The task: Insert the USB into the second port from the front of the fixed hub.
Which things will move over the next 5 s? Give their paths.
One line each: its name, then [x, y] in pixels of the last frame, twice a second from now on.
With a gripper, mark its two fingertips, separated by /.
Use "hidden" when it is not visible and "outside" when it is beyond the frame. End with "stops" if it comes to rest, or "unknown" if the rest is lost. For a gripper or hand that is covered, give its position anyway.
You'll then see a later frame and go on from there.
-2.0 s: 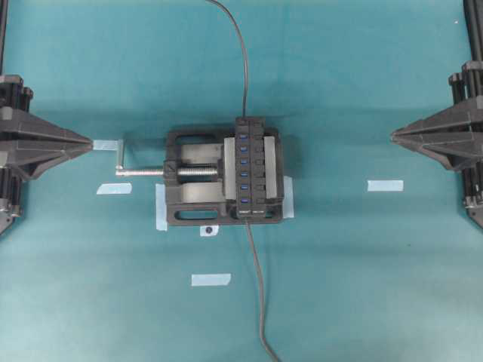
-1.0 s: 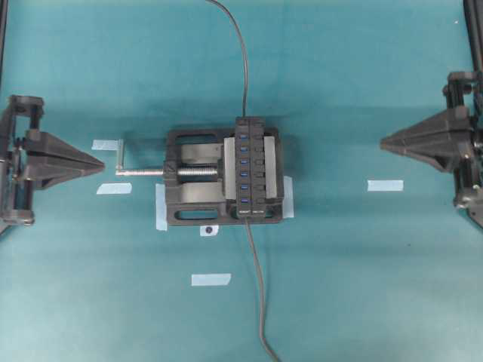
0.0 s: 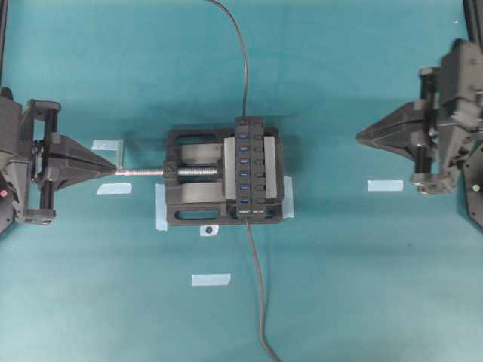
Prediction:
right gripper: [356, 135]/[356, 139] [337, 128]/[337, 132] [318, 119]/[318, 123] [290, 116]/[290, 120] [264, 113]/[264, 117] [257, 113]/[257, 116] [253, 112]/[253, 116] [255, 106]/[253, 125] [253, 99]/[249, 138] [246, 102]/[242, 140] [243, 104]/[239, 141]

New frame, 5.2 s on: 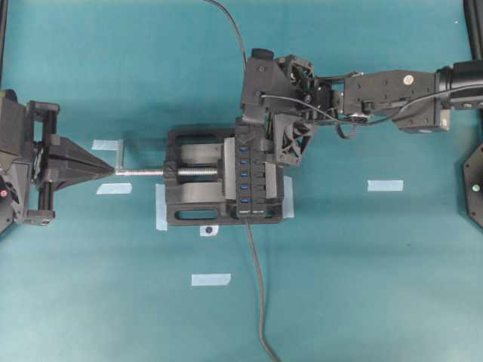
black USB plug with cable: [244, 121] [244, 121] [243, 121] [242, 121] [240, 120] [240, 119] [242, 120] [243, 124] [249, 138] [252, 153] [251, 163]
right gripper: [242, 104]/[239, 141] [241, 105]/[238, 140] [240, 110]/[238, 134] [240, 117]/[240, 126] [239, 115]/[238, 124] [237, 114]/[237, 123] [239, 117]/[239, 125] [240, 120]/[240, 129] [247, 134]/[246, 142] [250, 149]/[249, 157] [249, 159]/[248, 168]

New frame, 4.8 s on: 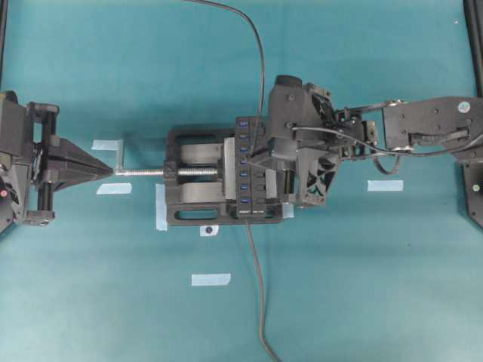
black USB plug with cable: [251, 160] [250, 169] [248, 177] [248, 181] [246, 183] [245, 185] [246, 186] [244, 186] [244, 186] [244, 186] hidden
right gripper: [249, 156]/[248, 164] [248, 165]/[247, 174] [247, 174]/[247, 182] [246, 178]/[246, 186] [245, 179]/[245, 188] [244, 182]/[244, 190] stops

